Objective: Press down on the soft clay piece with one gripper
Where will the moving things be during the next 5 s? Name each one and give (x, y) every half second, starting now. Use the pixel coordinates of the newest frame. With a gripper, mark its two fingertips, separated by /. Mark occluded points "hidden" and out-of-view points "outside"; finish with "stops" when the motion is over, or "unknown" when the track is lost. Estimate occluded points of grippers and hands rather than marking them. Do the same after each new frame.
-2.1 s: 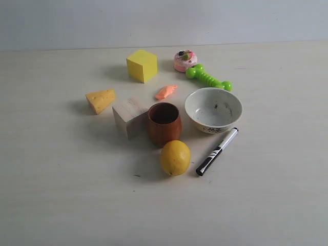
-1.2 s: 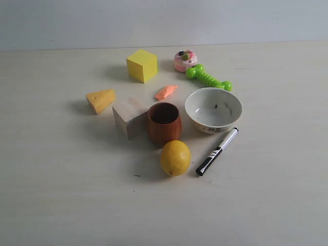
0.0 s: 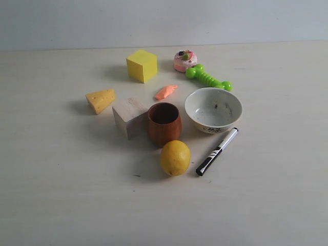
robot's left gripper: outside outside outside outside (162, 45)/(163, 45) (179, 67)/(180, 67) (178, 73)/(179, 74) (175, 80)/(176, 80) (168, 83)/(168, 83) (177, 82)/(177, 81) (176, 85)/(176, 85)

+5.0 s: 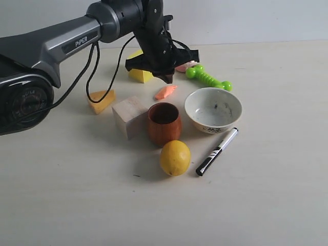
salmon-pink clay piece: (166, 92) (166, 92) (166, 92) (166, 92) (167, 92) (167, 93) (167, 93) (167, 93) (167, 92) (164, 91) (158, 89)
robot's left gripper: (176, 85)/(176, 85) (169, 87)/(169, 87) (169, 88)/(169, 88) (169, 92)/(169, 92) (170, 97)/(170, 97) (170, 99)/(170, 99) (170, 101)/(170, 101) (169, 101)/(173, 101) (166, 99)/(182, 99) (168, 97)/(175, 97) (166, 94)/(172, 95)

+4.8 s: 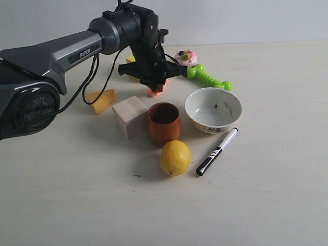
robot's left gripper: (163, 93)/(169, 93) (163, 95)/(178, 96) (165, 95)/(180, 96) (167, 86)/(183, 87) (183, 75)/(183, 75) (176, 42)/(177, 42) (129, 5)/(129, 6) outside outside stops

